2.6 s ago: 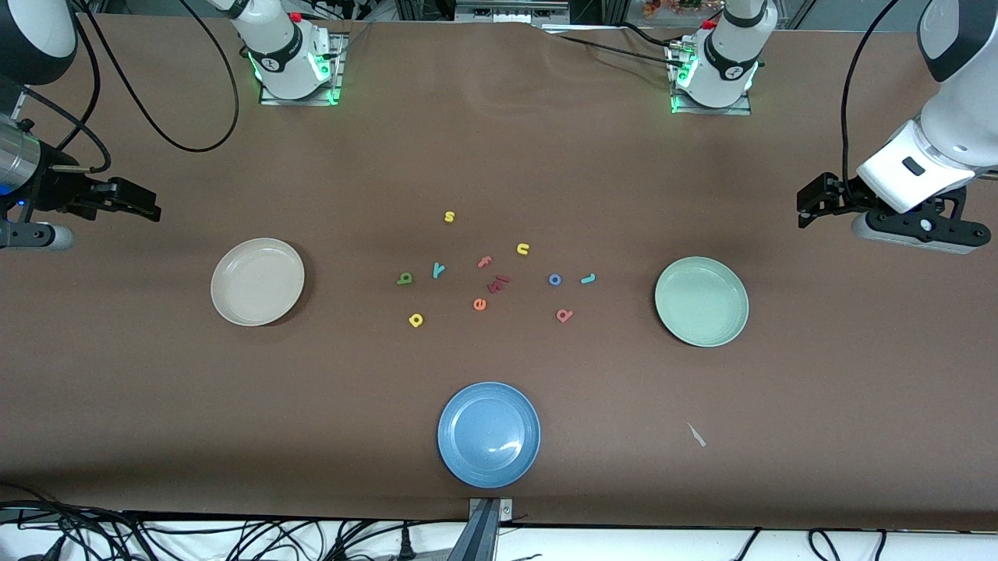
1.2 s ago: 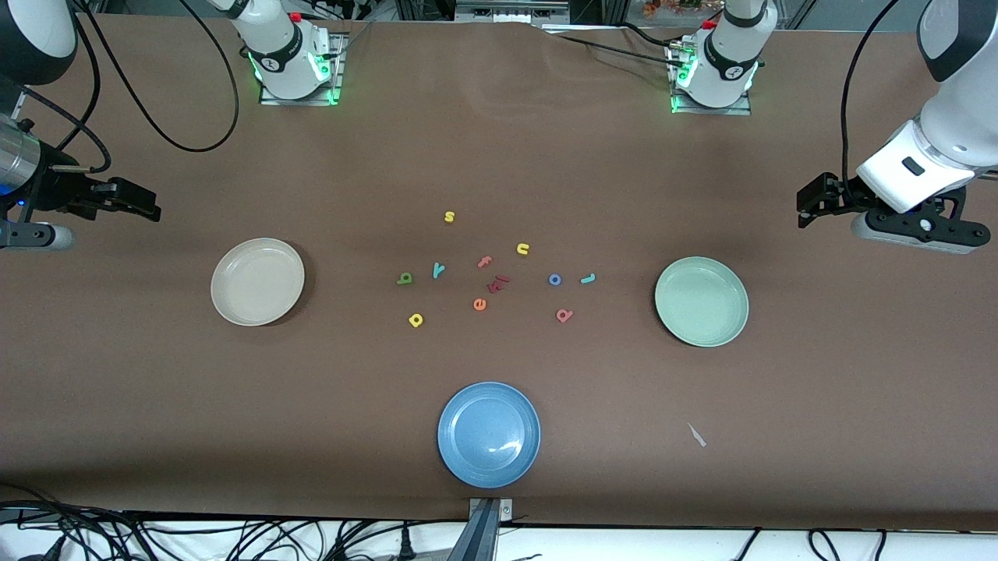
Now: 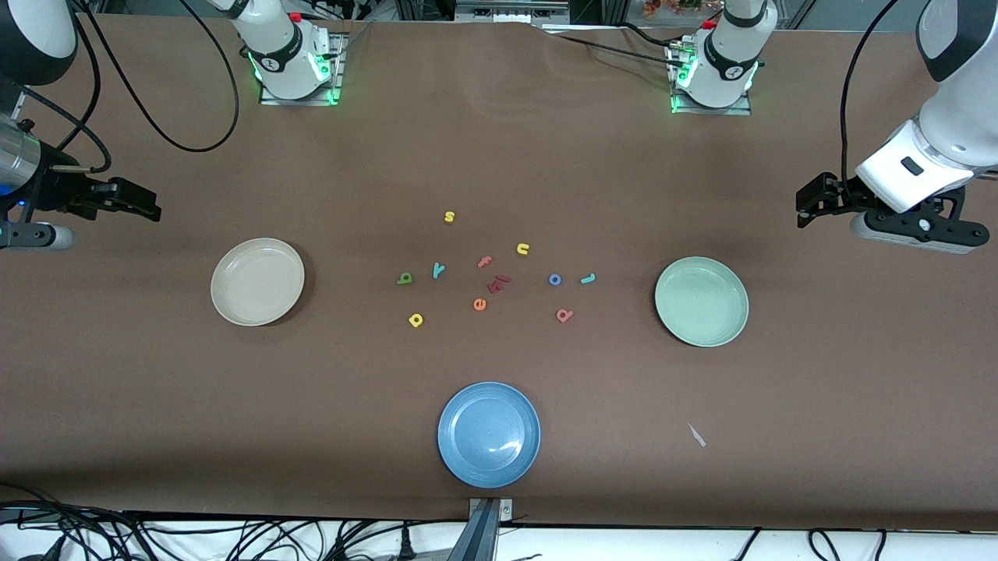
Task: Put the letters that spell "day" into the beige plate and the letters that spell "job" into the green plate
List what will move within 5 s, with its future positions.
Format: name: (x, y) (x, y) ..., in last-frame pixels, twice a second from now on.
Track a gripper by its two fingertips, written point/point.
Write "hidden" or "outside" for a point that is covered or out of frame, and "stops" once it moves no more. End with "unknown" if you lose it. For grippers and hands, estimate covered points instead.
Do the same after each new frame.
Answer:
robot's left gripper: (800, 222)/(861, 232) (800, 222)/(861, 232) (800, 222)/(861, 232) (800, 222)/(861, 232) (794, 227)/(854, 237) (761, 245)/(817, 257) (667, 276)/(718, 287) (610, 297)/(655, 300) (572, 287)/(613, 284) (573, 281)/(604, 275) (573, 283)/(598, 278)
robot's right gripper: (99, 215)/(157, 216) (109, 214)/(167, 214) (180, 215)/(236, 214) (272, 241)/(323, 245) (344, 265)/(388, 272) (365, 270)/(406, 277) (378, 280)/(416, 287) (389, 278)/(423, 286) (397, 278)/(421, 284) stops

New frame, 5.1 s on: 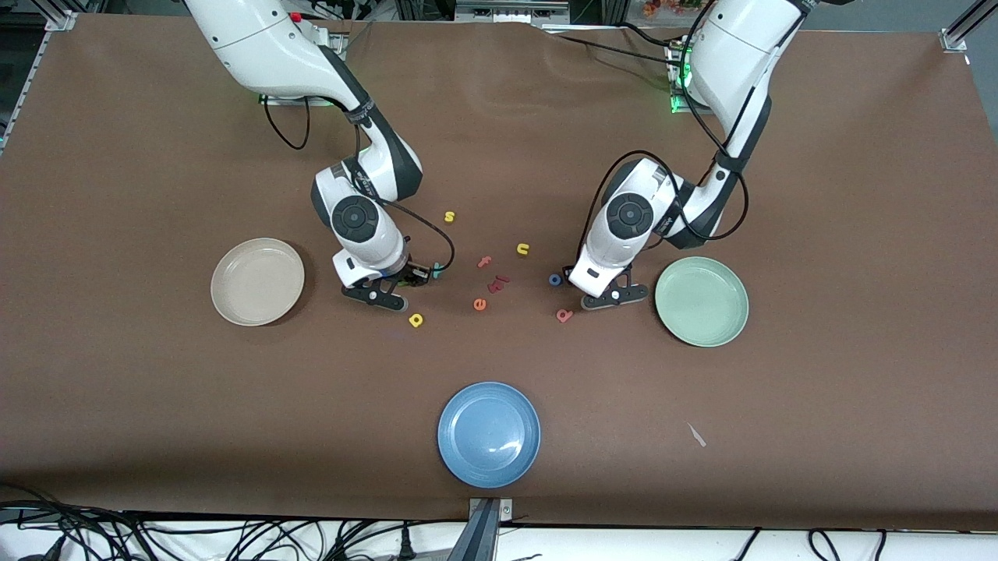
robot's left gripper: (575, 283)/(596, 278) (578, 280)/(592, 277) (590, 288)/(603, 285) (656, 310)/(671, 309) (672, 311)/(694, 311) (624, 309)/(668, 308) (565, 315)/(607, 313) (542, 318)/(579, 318) (549, 320)/(580, 321) (551, 319)/(578, 319) (558, 319)/(570, 319)
robot's right gripper: (401, 280)/(413, 283) (375, 282)/(388, 285) (317, 275)/(331, 276) (259, 273)/(273, 271) (251, 275)/(284, 271) (301, 272)/(342, 275) (367, 265)/(405, 276) (401, 258)/(436, 274) (417, 259)/(449, 275) (428, 263)/(446, 272) (433, 268)/(442, 273)

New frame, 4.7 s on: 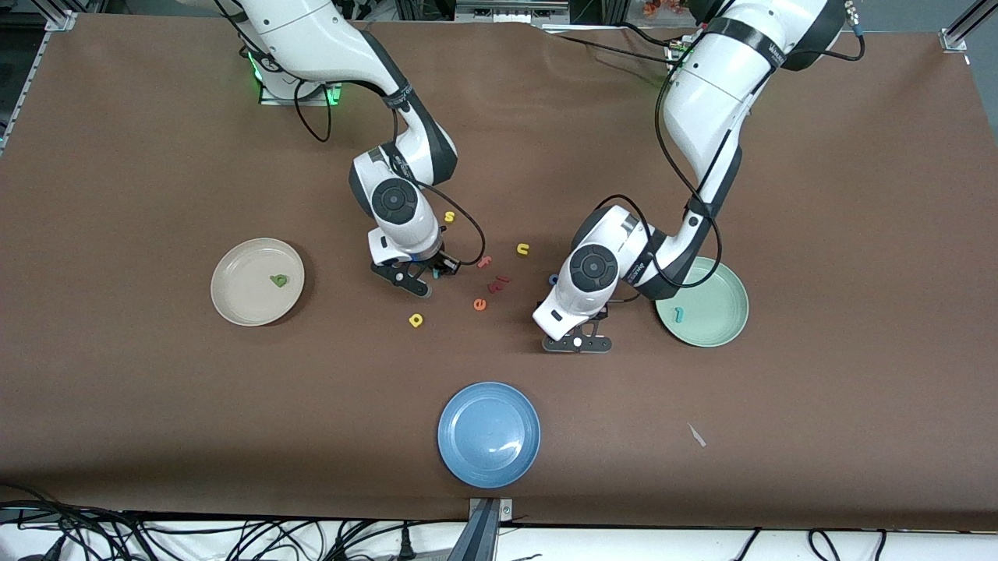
teal letter y: (438, 270) hidden hidden hidden hidden (279, 288) hidden (279, 288) stops
robot's left gripper: (554, 319)/(574, 320) (559, 320)/(571, 320) (559, 317)/(573, 317) (557, 313)/(571, 313) (559, 312)/(569, 312) (615, 314)/(626, 315) (665, 303)/(677, 303) (672, 297)/(695, 297) (632, 294)/(673, 293) (567, 284)/(602, 275) (537, 285)/(563, 275)
robot's right gripper: (432, 266)/(442, 271) (425, 272)/(434, 277) (355, 276)/(366, 279) (292, 271)/(304, 272) (256, 275)/(278, 275) (286, 281)/(329, 279) (351, 296)/(392, 297) (378, 306)/(419, 307) (391, 308)/(432, 306) (392, 314)/(431, 312) (397, 317)/(430, 315)

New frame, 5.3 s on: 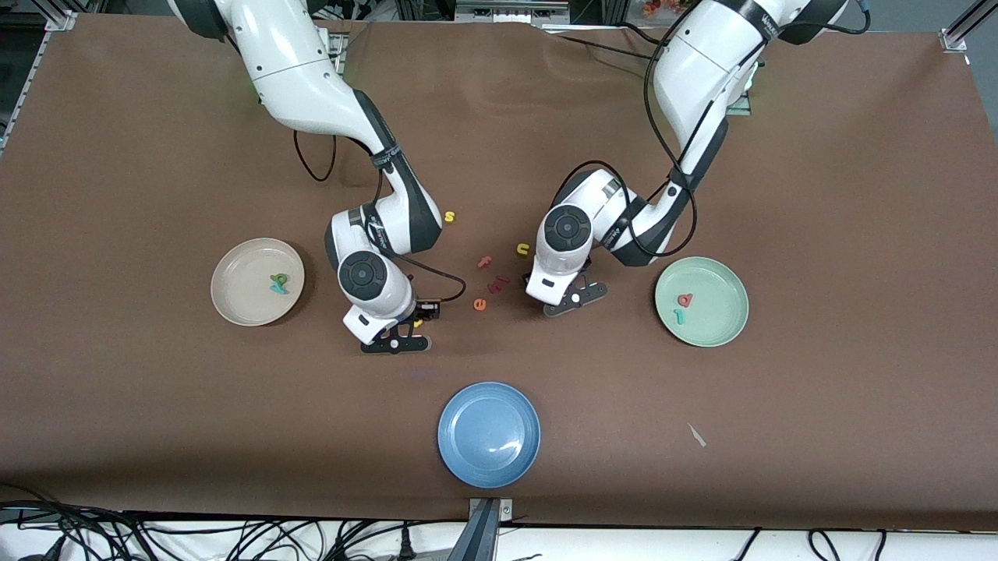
yellow looped letter: (418, 321) (413, 322) (408, 322) (388, 318) (312, 297) (279, 307) (275, 307) hidden (274, 307) stops
robot's left gripper: (539, 284)/(561, 275) (546, 283)/(556, 279) (553, 284)/(563, 280) (623, 299)/(634, 298) (676, 306)/(688, 305) (641, 297)/(678, 297) (575, 273)/(616, 265) (563, 272)/(604, 262) (588, 297)/(630, 287) (629, 277)/(681, 274) (744, 221)/(805, 230)
robot's right gripper: (399, 318)/(427, 317) (405, 320)/(422, 319) (409, 319)/(422, 319) (384, 317)/(398, 317) (305, 292)/(319, 292) (251, 285)/(277, 286) (260, 276)/(305, 278) (264, 263)/(310, 265) (227, 248)/(280, 244) (144, 206)/(202, 206) (115, 185)/(176, 182)

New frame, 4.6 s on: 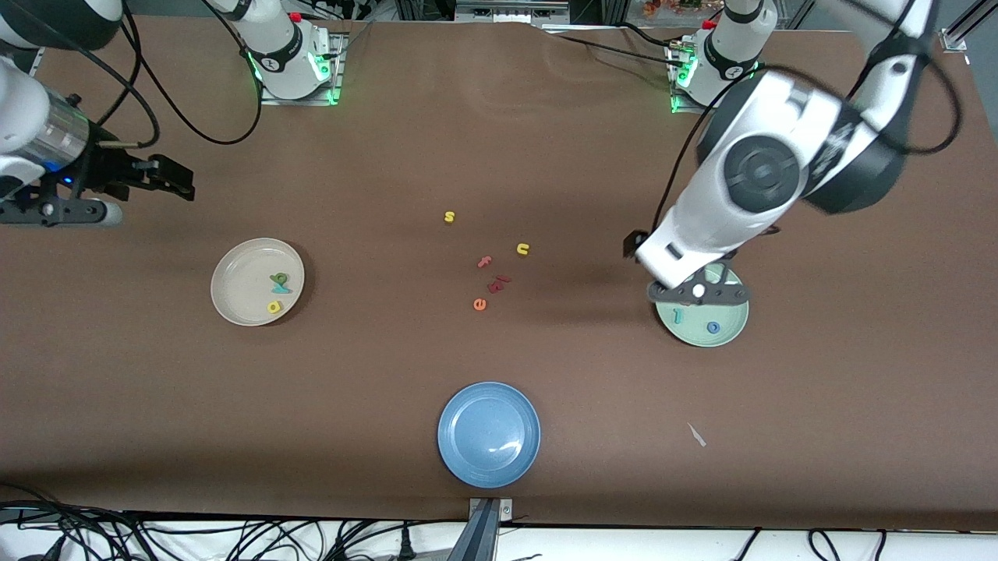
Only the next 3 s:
robot's left gripper: (640, 257)/(695, 258) (781, 215)/(843, 221) (818, 217)/(881, 226) (835, 217)/(896, 222) (824, 214)/(885, 217) stops
robot's right gripper: (130, 195)/(190, 195) (113, 186)/(173, 183) (105, 188)/(165, 186) stops

